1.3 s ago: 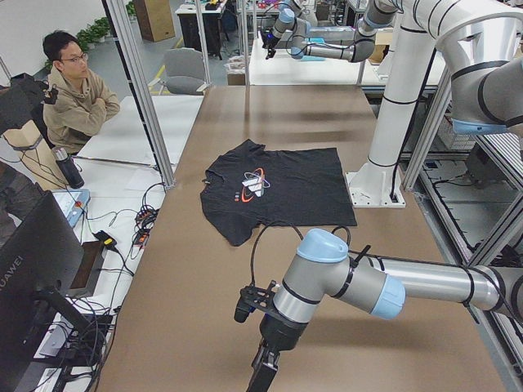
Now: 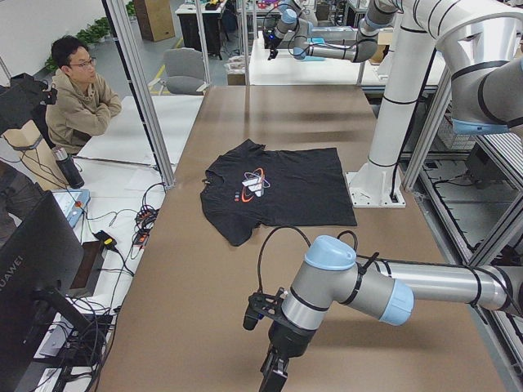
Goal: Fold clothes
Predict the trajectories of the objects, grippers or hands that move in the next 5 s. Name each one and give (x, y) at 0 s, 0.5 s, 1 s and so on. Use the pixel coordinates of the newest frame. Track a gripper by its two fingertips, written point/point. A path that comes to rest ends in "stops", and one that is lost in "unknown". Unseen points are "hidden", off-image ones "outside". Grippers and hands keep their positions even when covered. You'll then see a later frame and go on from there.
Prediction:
right gripper: (268, 60)/(273, 59) (262, 82)/(266, 81) (255, 105)/(259, 104) (250, 126)/(253, 124) (249, 133)/(252, 132) (248, 140)/(251, 139) (248, 140)/(251, 139) (248, 140)/(250, 140) (248, 139)/(250, 139) (247, 137)/(249, 137) (244, 146)/(246, 146)

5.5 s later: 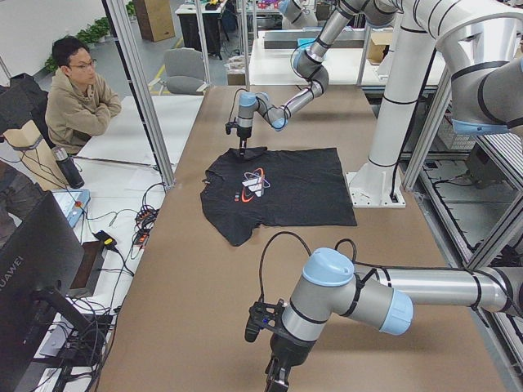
right gripper: (241, 156)/(243, 156) (241, 160)/(242, 159) (240, 163)/(242, 163) (239, 167)/(241, 166) (249, 166)/(251, 165) (259, 165)/(261, 164) (265, 163)/(268, 163) (261, 161)/(263, 160) (258, 160)/(261, 159) (258, 163)/(261, 162) (258, 165)/(261, 164)

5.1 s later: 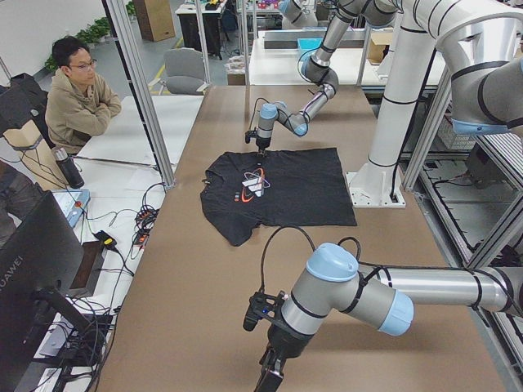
left gripper: outside outside outside outside outside (225, 248)/(231, 250) (223, 244)/(229, 246) (225, 247)/(231, 249) (228, 241)/(232, 243) (230, 230)/(233, 231) (233, 218)/(236, 218)
right gripper: (258, 166)/(261, 165) (263, 164)/(266, 163) (267, 160)/(269, 159) (268, 155)/(271, 154) (270, 150)/(273, 149) (269, 145)/(272, 145) stops

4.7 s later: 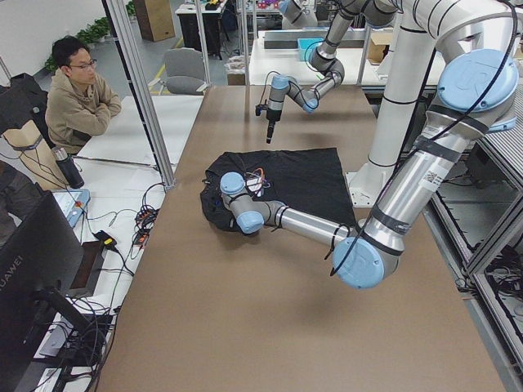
left gripper: (231, 226)/(234, 227) (234, 214)/(237, 215) (237, 201)/(239, 202) (240, 193)/(243, 194) (239, 192)/(244, 194) (233, 191)/(238, 193) (232, 191)/(237, 193) (244, 196)/(250, 199) (252, 207)/(258, 209) (264, 212)/(270, 214) (275, 215)/(281, 217)
right gripper: (267, 144)/(270, 143) (268, 144)/(270, 144) (268, 144)/(271, 144) (268, 145)/(271, 145) (269, 145)/(271, 145) (269, 145)/(272, 145) (270, 146)/(272, 145) (270, 146)/(273, 146) (273, 148)/(277, 147) (279, 150)/(282, 149) (290, 150)/(293, 150)

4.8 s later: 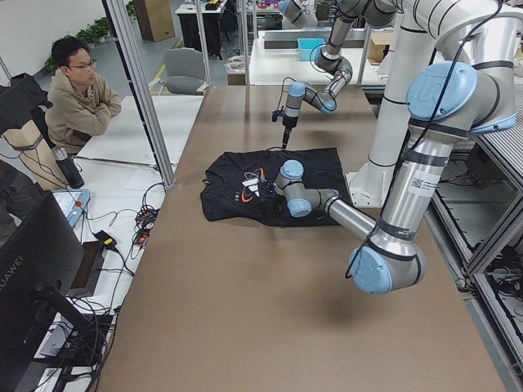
left gripper: (270, 215)/(276, 217) (281, 215)/(287, 217) (292, 215)/(297, 217) (302, 215)/(308, 216) (303, 215)/(309, 217) (315, 218)/(320, 219) (331, 221)/(336, 223) (348, 223)/(352, 226) (355, 225)/(359, 227) (356, 225)/(359, 226) (357, 221)/(359, 222)
right gripper: (282, 150)/(285, 149) (299, 151)/(302, 150) (316, 151)/(319, 150) (333, 152)/(336, 151) (334, 151)/(337, 150) (335, 149)/(337, 149) (336, 148)/(338, 147) (338, 146)/(340, 146) stops

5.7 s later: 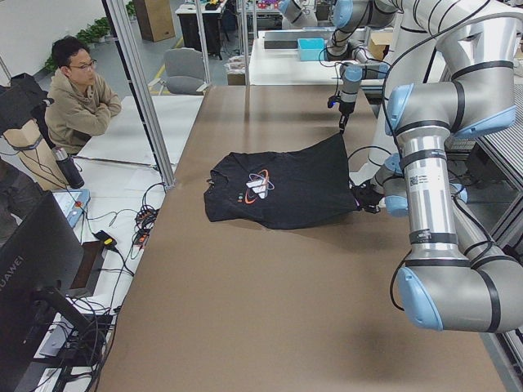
black printed T-shirt: (282, 185) (273, 186) (264, 187) (257, 187) (251, 188) (245, 189) (243, 190) stops
left gripper: (357, 208)/(360, 210) (331, 203)/(333, 205) (304, 199)/(307, 200) (278, 199)/(280, 201) (251, 203)/(253, 204) (224, 207)/(227, 208) (210, 212)/(214, 213) (197, 217)/(202, 218) (190, 218)/(195, 219) (187, 216)/(193, 217) (186, 215)/(191, 216)
right gripper: (341, 133)/(342, 133) (321, 129)/(323, 129) (302, 124)/(303, 124) (281, 127)/(282, 127) (259, 133)/(261, 133) (237, 140)/(239, 140) (233, 139)/(235, 139) (228, 138)/(231, 138) (240, 142)/(244, 142) (263, 150)/(267, 150) (275, 154)/(279, 154)

